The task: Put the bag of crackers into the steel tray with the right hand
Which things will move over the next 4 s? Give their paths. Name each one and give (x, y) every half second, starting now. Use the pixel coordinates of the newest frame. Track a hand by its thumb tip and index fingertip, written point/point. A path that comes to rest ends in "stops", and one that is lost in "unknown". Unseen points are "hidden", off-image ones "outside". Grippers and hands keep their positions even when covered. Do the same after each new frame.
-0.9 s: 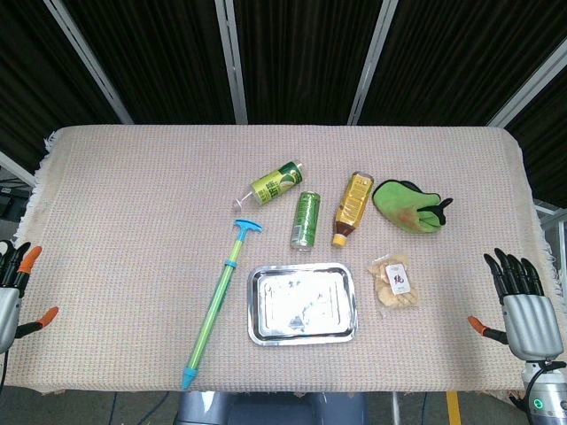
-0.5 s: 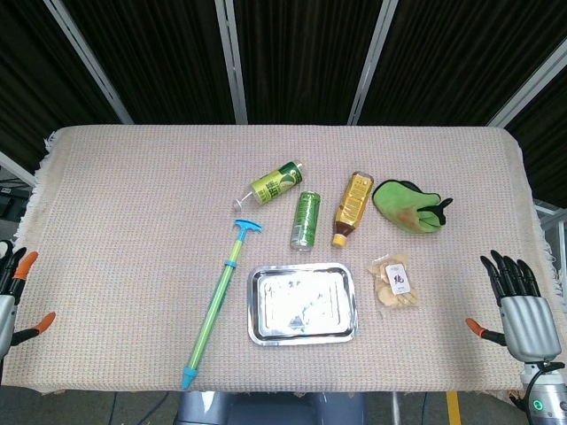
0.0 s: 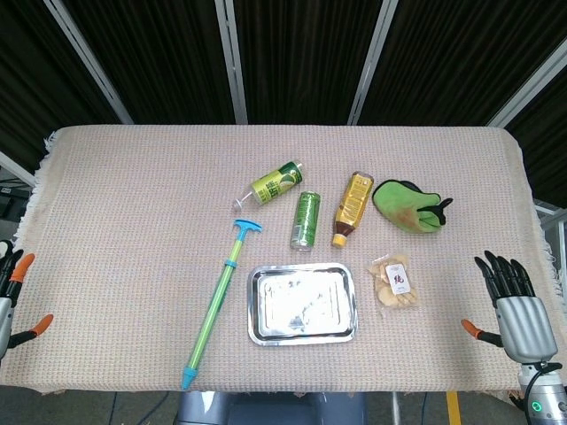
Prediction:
clear bag of crackers: (393, 283) (393, 283) (393, 283) (393, 283) (395, 287) (352, 297) (299, 313) (296, 306) (296, 306)
right robot hand: (462, 321)/(476, 258) (431, 320)/(429, 255) (405, 314)/(389, 254) (394, 310)/(374, 257) (388, 300)/(384, 279) (353, 313)/(346, 290) (300, 328)/(291, 307) (315, 310)/(286, 258) (400, 282)/(396, 234)

